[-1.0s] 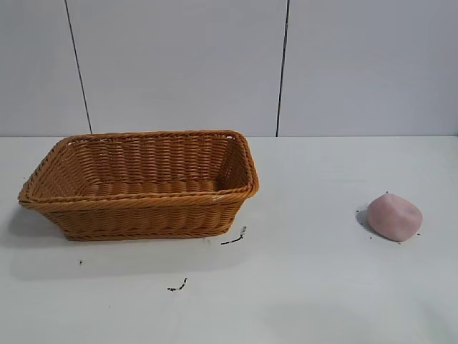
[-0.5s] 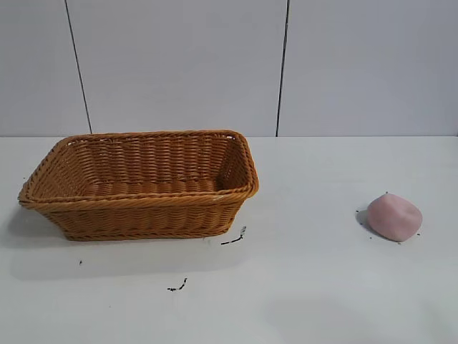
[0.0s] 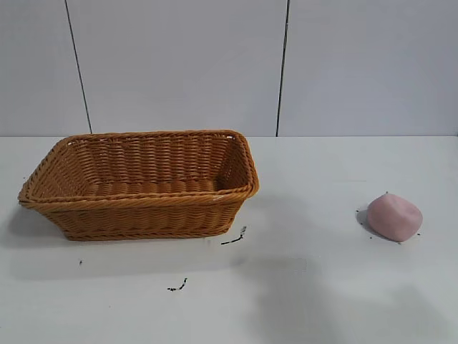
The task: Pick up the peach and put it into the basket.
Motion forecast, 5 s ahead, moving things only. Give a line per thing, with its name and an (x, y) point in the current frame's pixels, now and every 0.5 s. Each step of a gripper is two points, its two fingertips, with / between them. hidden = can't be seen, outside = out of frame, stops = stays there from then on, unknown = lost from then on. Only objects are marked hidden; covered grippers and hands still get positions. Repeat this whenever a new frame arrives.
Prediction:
pink peach: (394, 217) (394, 217) (394, 217) (394, 217) (394, 217) (395, 214) (388, 137) (328, 78) (203, 102) (173, 161) (162, 182)
black robot gripper: outside (401, 166)/(457, 165) (365, 178)/(436, 175) (359, 207)/(426, 204) (358, 220)/(421, 216) (381, 218)/(411, 209) (380, 142)/(400, 130) (321, 82)/(341, 69) (198, 108)/(215, 97) (167, 169)/(184, 157) (142, 151)/(199, 136)

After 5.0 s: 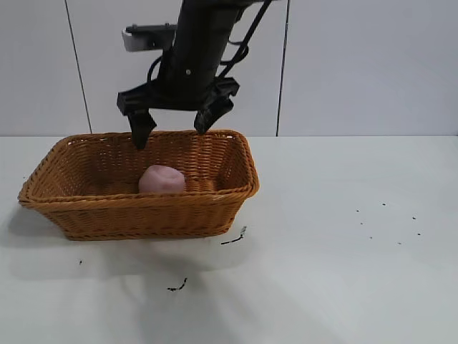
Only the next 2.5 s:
black robot gripper: (140, 148)/(200, 133) (235, 93)/(294, 88) (350, 92)/(410, 93) (373, 94)/(430, 97) (430, 83)/(457, 86) outside

